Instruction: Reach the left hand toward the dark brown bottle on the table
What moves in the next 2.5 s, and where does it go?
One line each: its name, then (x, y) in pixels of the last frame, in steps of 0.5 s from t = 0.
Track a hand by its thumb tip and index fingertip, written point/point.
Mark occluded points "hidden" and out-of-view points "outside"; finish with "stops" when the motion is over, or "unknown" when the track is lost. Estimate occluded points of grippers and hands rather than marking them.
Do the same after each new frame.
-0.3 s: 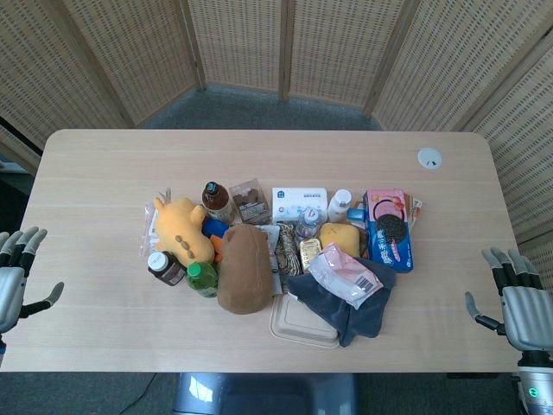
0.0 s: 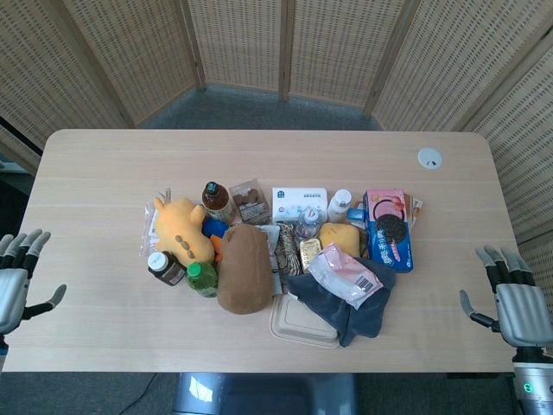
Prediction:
dark brown bottle with white cap: (167, 267) (167, 267) (167, 267) (167, 269) (163, 266) (156, 260)
left robot hand: (65, 285)/(49, 233) (99, 288)/(89, 237) (133, 289)/(126, 240) (158, 286)/(153, 240) (163, 280)/(161, 241) (157, 272)/(156, 241)
right robot hand: (461, 290)/(478, 250) (465, 291)/(482, 250) (468, 291)/(486, 250) stops

